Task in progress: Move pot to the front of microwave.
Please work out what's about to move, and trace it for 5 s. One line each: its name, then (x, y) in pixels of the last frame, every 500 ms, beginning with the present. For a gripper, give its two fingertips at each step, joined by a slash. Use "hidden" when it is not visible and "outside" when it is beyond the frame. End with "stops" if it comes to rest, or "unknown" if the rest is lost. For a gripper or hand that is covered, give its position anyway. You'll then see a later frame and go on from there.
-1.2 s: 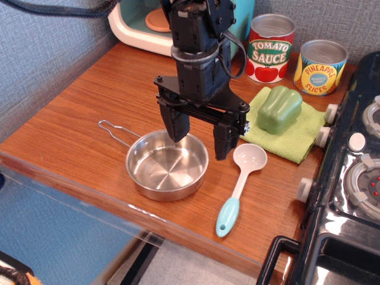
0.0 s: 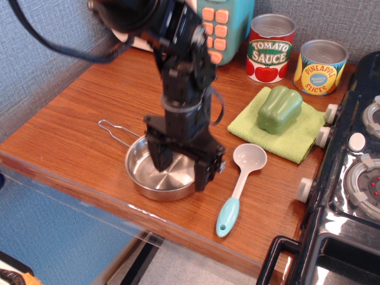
small steel pot with wire handle: (165, 164) (164, 163) (164, 161) (155, 135) (145, 110) (135, 84) (141, 75) (147, 79) (151, 85) stops
black robot gripper: (163, 169)/(201, 189) (168, 177)/(200, 194) (183, 182)/(200, 193) (177, 153)/(192, 162) (171, 123)/(184, 131) (162, 94)/(174, 101) (164, 85)/(175, 91) (169, 89)/(179, 96) (171, 96)/(186, 103) (159, 80)/(189, 86) (130, 94)/(172, 102)

